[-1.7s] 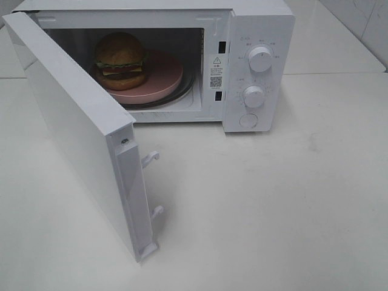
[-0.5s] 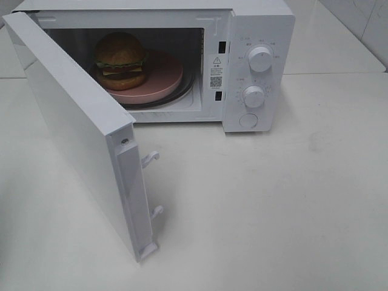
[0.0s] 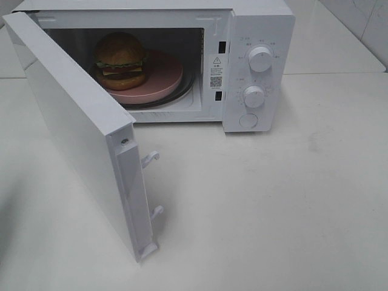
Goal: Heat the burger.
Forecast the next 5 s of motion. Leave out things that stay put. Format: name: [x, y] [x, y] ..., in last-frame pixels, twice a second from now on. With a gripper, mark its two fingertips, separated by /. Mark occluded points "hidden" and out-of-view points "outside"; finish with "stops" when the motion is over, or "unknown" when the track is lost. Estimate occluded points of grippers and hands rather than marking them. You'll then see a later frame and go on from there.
white microwave door: [80, 130] [80, 130] [80, 130] [95, 114] [111, 98] [126, 82] [127, 76] [128, 73] stops
left gripper: outside [0, 114]/[3, 116] [35, 119]/[40, 122] [72, 106]/[78, 109] [110, 93]/[116, 96] [147, 81]/[154, 82] [160, 70]/[167, 72] [174, 72]/[181, 73] [177, 72]/[184, 74] [187, 88]/[194, 91] [193, 129]/[202, 132]

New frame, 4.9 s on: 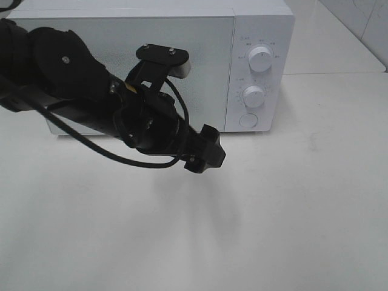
left gripper: [207, 129]/[216, 133] [138, 127]/[146, 130] [82, 126]/[91, 129] outside outside outside outside outside outside outside outside

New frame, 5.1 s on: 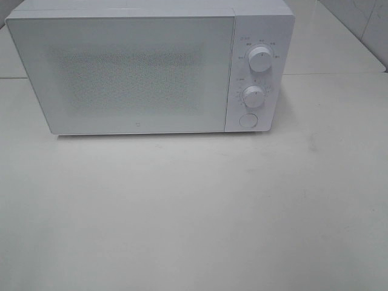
right gripper: outside outside outside [381, 101]/[387, 100] [376, 100]/[387, 99] [353, 111]/[381, 109] [318, 123]/[373, 118] [294, 122]/[345, 118] [270, 121]/[318, 119] [255, 110]/[301, 108] [242, 95]/[286, 95]

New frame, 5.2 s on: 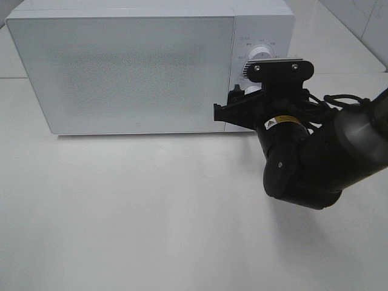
right gripper: [236, 89]/[280, 89] [233, 92]/[277, 92] [233, 93]/[274, 93] [241, 94]/[266, 94] [243, 94]/[264, 94] [245, 91]/[263, 99] [248, 89]/[259, 102] [252, 88]/[254, 105] [253, 87]/[251, 109] [251, 89]/[250, 118] [248, 90]/[249, 126]

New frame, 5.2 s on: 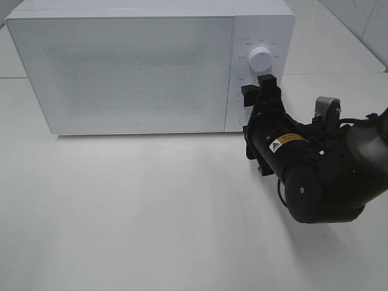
right gripper: [247, 91]/[249, 129] [246, 99]/[229, 124] [229, 131]/[230, 162] [235, 143]/[242, 179] [246, 156]/[258, 197] [291, 164]/[310, 222] [329, 172]/[370, 233] outside outside outside outside

